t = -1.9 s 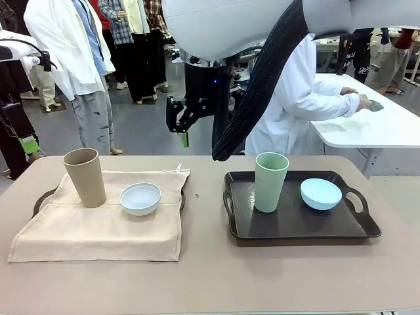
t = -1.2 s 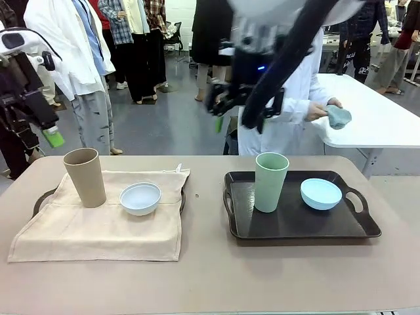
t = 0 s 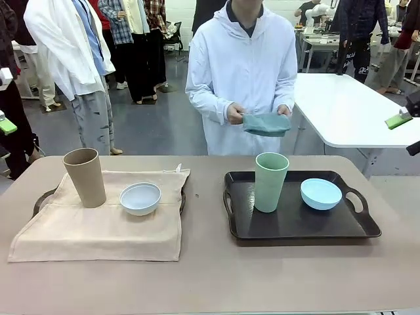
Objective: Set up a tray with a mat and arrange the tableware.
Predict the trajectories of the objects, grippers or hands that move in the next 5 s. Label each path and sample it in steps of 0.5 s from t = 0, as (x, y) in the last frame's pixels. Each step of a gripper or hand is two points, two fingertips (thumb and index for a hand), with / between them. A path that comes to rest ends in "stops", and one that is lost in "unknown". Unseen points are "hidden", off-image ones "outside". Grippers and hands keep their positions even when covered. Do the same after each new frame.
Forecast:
teal cloth mat: (266, 125) (271, 131) (279, 136) (277, 137) (267, 134) (267, 127) (271, 127) (268, 128) (260, 128) (259, 129) (258, 132)
hand on the left: (246, 112)/(245, 117) (249, 119)/(247, 124) (256, 125)/(254, 130) (255, 124)/(252, 130) (243, 124)/(241, 129) (242, 127)/(240, 131) (255, 112)/(256, 120) (260, 102)/(263, 113) (259, 101)/(259, 110) (260, 103)/(260, 109) (247, 107)/(248, 112)
hand on the right: (280, 112)/(284, 117) (289, 120)/(295, 125) (299, 124)/(304, 130) (297, 124)/(303, 130) (286, 120)/(292, 125) (283, 107)/(289, 112) (275, 101)/(281, 105) (270, 101)/(275, 105) (270, 98)/(271, 105) (272, 101)/(274, 107) (284, 102)/(288, 108)
robot's left gripper: (12, 133)/(6, 157) (1, 133)/outside (5, 130)/outside (6, 131)/outside (6, 131)/outside (6, 131)/outside (6, 131)/outside (29, 112)/(21, 136) (104, 112)/(88, 116) (159, 139)/(148, 129) (186, 160)/(176, 144)
robot's right gripper: (406, 152)/(385, 128) (416, 159)/(404, 134) outside outside outside outside outside outside/(402, 134) (396, 164)/(363, 150) (387, 193)/(351, 184) (370, 204)/(337, 197)

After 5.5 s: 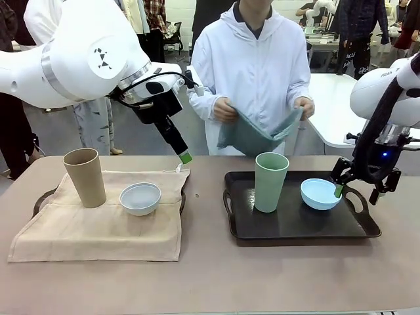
green cup: (270, 182) (270, 182) (270, 182) (270, 182) (270, 182) (270, 182) (273, 182) (275, 183) (275, 183) (277, 184) (281, 184)
teal cloth mat: (257, 135) (264, 121) (264, 121) (264, 120) (265, 119) (266, 118) (266, 120) (251, 120) (259, 121) (262, 122) (265, 125)
hand on the left: (235, 110)/(237, 115) (221, 102)/(224, 108) (220, 83)/(221, 88) (233, 85)/(233, 90) (247, 87)/(244, 92) (260, 89)/(256, 94) (254, 84)/(253, 91) (259, 81)/(253, 88) (261, 83)/(259, 90) (263, 86)/(262, 91) (265, 89)/(262, 94)
hand on the right: (297, 103)/(302, 109) (317, 96)/(320, 104) (311, 107)/(309, 116) (297, 97)/(296, 104) (284, 87)/(282, 93) (270, 77)/(269, 82) (282, 83)/(285, 88) (269, 86)/(269, 92) (267, 86)/(267, 92) (270, 88)/(271, 94) (271, 91)/(272, 96)
robot's left gripper: (187, 160)/(176, 144) (209, 153)/(201, 134) (238, 153)/(234, 131) (243, 168)/(238, 150) (246, 183)/(246, 164) (250, 198)/(253, 177) (252, 192)/(254, 172) (261, 194)/(261, 175) (263, 194)/(263, 175) (271, 199)/(271, 180) (280, 198)/(279, 182)
robot's right gripper: (371, 204)/(338, 197) (364, 203)/(332, 197) (359, 199)/(326, 197) (358, 194)/(326, 192) (353, 191)/(322, 189) (345, 192)/(316, 190) (342, 193)/(313, 191) (341, 195)/(313, 192) (346, 196)/(317, 193) (347, 198)/(318, 194) (339, 201)/(327, 199)

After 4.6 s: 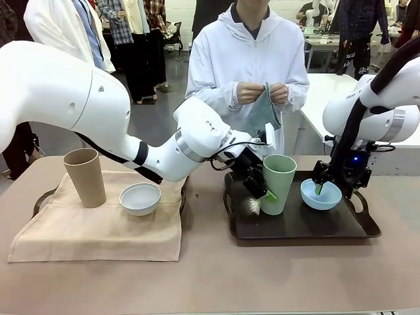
green cup: (278, 184) (281, 184) (282, 184) (282, 184) (277, 161) (274, 129) (273, 108) stops
light blue bowl: (321, 194) (321, 194) (319, 196) (318, 196) (319, 185) (333, 160) (347, 139) stops
teal cloth mat: (262, 123) (265, 126) (266, 132) (260, 118) (259, 119) (262, 115) (270, 118) (283, 149) (296, 178) (303, 206) (304, 218)
hand on the left: (264, 87)/(262, 92) (265, 89)/(262, 95) (240, 89)/(237, 94) (211, 76)/(209, 81) (207, 76)/(205, 81) (206, 74)/(205, 79) (211, 82)/(211, 89) (224, 126)/(227, 135) (238, 168)/(242, 178) (240, 192)/(235, 212) (229, 183)/(225, 198)
hand on the right: (270, 88)/(271, 94) (271, 91)/(273, 97) (294, 91)/(295, 98) (319, 78)/(314, 85) (317, 79)/(312, 86) (324, 71)/(320, 78) (341, 73)/(338, 81) (366, 121)/(362, 131) (391, 169)/(391, 179) (380, 199)/(394, 215) (351, 185)/(363, 198)
robot's left gripper: (273, 199)/(273, 180) (281, 191)/(281, 191) (281, 194)/(280, 187) (280, 197)/(278, 181) (279, 189)/(276, 173) (272, 133)/(265, 120) (273, 122)/(265, 109) stops
robot's right gripper: (347, 198)/(318, 194) (338, 200)/(329, 199) (335, 199)/(335, 199) (335, 199)/(334, 199) (332, 197)/(331, 197) (357, 159)/(355, 159) (369, 140)/(367, 140) stops

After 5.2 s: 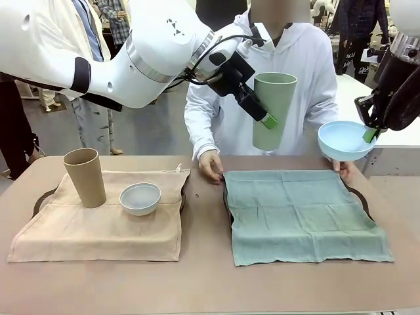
green cup: (273, 111) (273, 111) (273, 111) (268, 124) (265, 140) (266, 154) (266, 167) (264, 175) (261, 180) stops
light blue bowl: (347, 140) (347, 140) (347, 140) (343, 148) (336, 162) (330, 175) (323, 189) (321, 195) (320, 199) stops
hand on the left: (222, 171)/(221, 180) (224, 162)/(222, 166) (220, 149)/(221, 154) (215, 155)/(211, 163) outside outside outside outside outside outside outside
hand on the right: (337, 169)/(343, 179) (324, 160)/(331, 164) (299, 144)/(301, 152) (291, 153)/(295, 160) (292, 154)/(295, 161) (290, 155)/(293, 162) (288, 155)/(291, 162) (283, 154)/(286, 161) (277, 153)/(280, 160) stops
robot's left gripper: (273, 123)/(265, 110) (273, 123)/(265, 111) (273, 123)/(265, 111) (273, 124)/(265, 111) (260, 163)/(256, 150) (267, 174)/(262, 159) (267, 180)/(263, 165) (264, 188)/(261, 172) (261, 191)/(258, 175) (258, 191)/(255, 173) (236, 191)/(232, 176)
robot's right gripper: (369, 142)/(367, 142) (369, 142)/(367, 142) (369, 142)/(367, 142) (369, 142)/(367, 142) (351, 170)/(350, 170) (344, 189)/(342, 189) (341, 193)/(340, 193) (339, 197)/(337, 196) (348, 199)/(328, 196) (350, 192)/(331, 190) (372, 175)/(344, 173)

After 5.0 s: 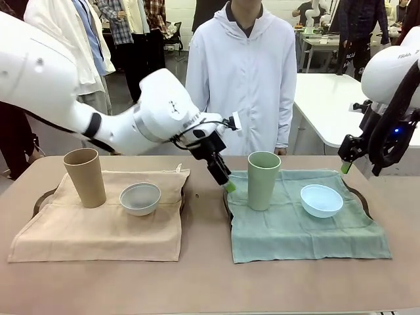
hand on the left: outside outside (199, 157)/(196, 164) (199, 157)/(196, 164) (198, 156)/(194, 164) (192, 156)/(188, 164) (191, 156)/(187, 164) outside outside outside outside
hand on the right: (276, 153)/(279, 160) (276, 153)/(279, 160) (274, 153)/(277, 160) (273, 152)/(276, 160) (269, 152)/(272, 159) (265, 152)/(268, 160) stops
robot's left gripper: (236, 191)/(232, 176) (202, 175)/(189, 159) (204, 156)/(181, 141) (204, 161)/(182, 146) (204, 161)/(182, 146) (202, 159)/(180, 145) (137, 121)/(111, 119) (79, 98)/(59, 111) (30, 124)/(17, 144) outside outside
robot's right gripper: (372, 175)/(344, 173) (379, 172)/(348, 170) (389, 161)/(357, 161) (388, 164)/(356, 164) (388, 164)/(356, 164) (393, 165)/(360, 163) outside/(394, 174) outside/(403, 158) outside outside outside

